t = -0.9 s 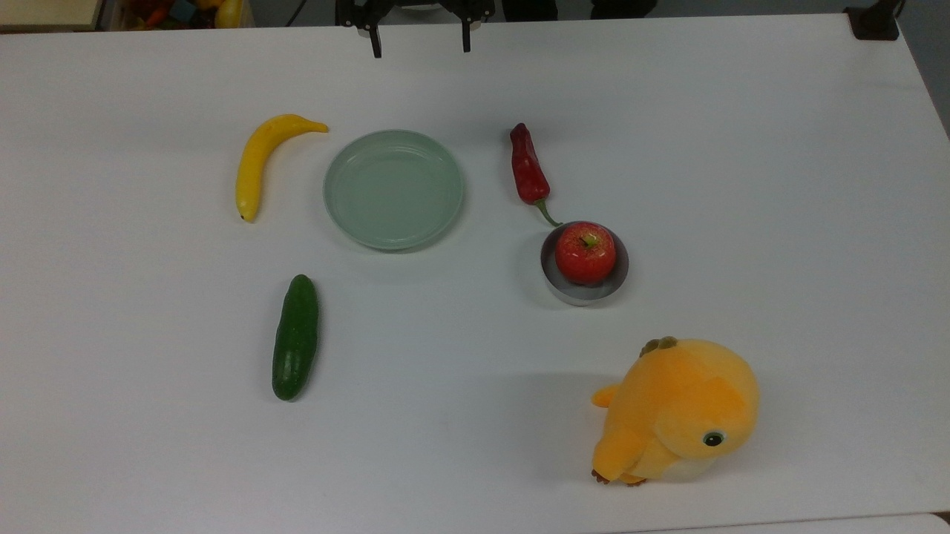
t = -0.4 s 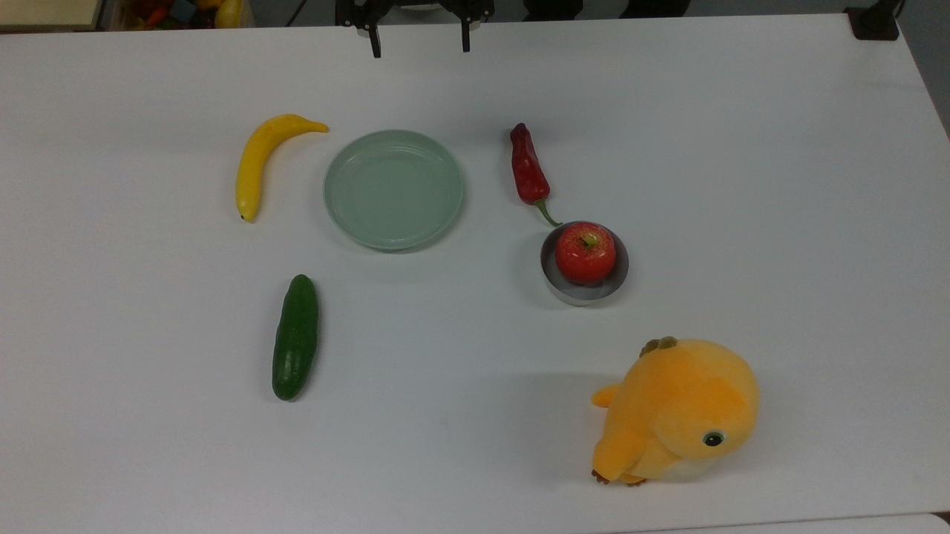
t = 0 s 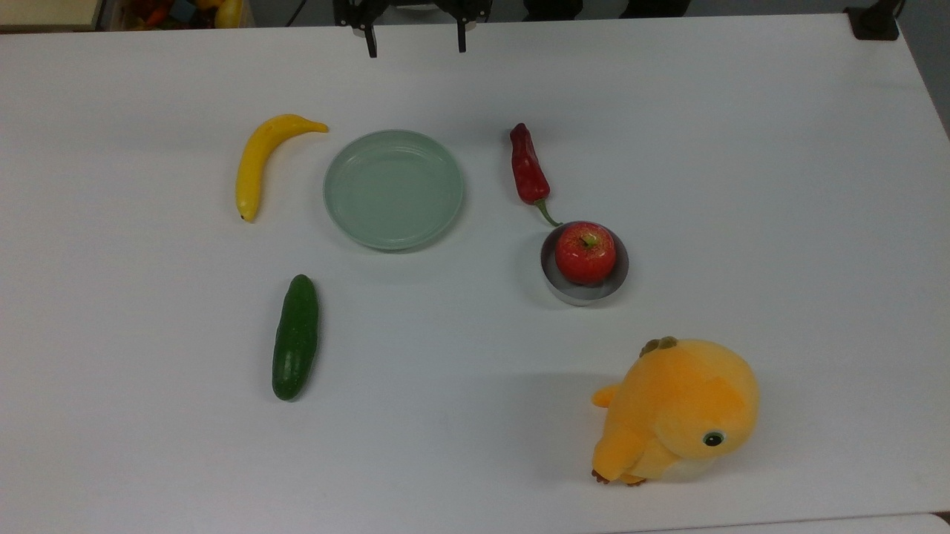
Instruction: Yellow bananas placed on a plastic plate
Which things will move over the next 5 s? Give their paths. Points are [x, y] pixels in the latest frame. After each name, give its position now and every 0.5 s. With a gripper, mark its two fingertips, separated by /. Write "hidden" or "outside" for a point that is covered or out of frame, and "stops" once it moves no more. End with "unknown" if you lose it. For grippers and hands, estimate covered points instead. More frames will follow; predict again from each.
yellow banana: [266, 153] [266, 153] [266, 153] [266, 153] [266, 153] [266, 153] [266, 153] [265, 153] [255, 150] [241, 128] [274, 84]
gripper: [377, 55]/[456, 49] [375, 56]/[454, 48] [368, 54]/[444, 39] [312, 40]/[388, 26] [258, 47]/[329, 41] [218, 110]/[282, 114] [203, 152]/[263, 160] [214, 161]/[266, 169] [232, 167]/[251, 170] [221, 152]/[241, 155] [239, 103]/[262, 104]

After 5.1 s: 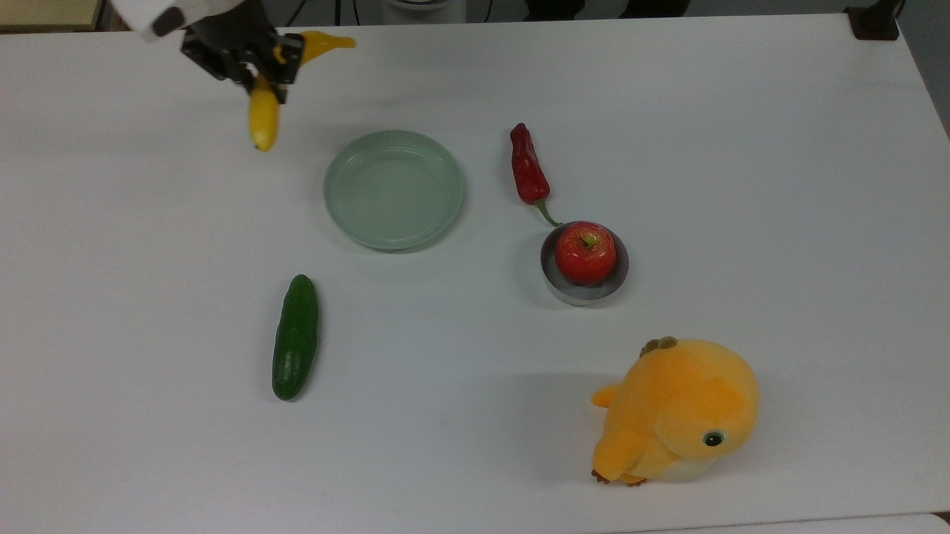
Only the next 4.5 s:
yellow banana: [282, 76] [375, 101] [419, 158] [402, 175] [397, 182] stops
gripper: [258, 100]/[280, 102] [361, 116]/[383, 117] [396, 177]/[416, 179] [377, 197]/[396, 199] [353, 194]/[403, 200] [336, 163]/[401, 173] [304, 61]/[381, 73] outside/[423, 2] [363, 7]/[446, 6] [360, 35]/[442, 27]

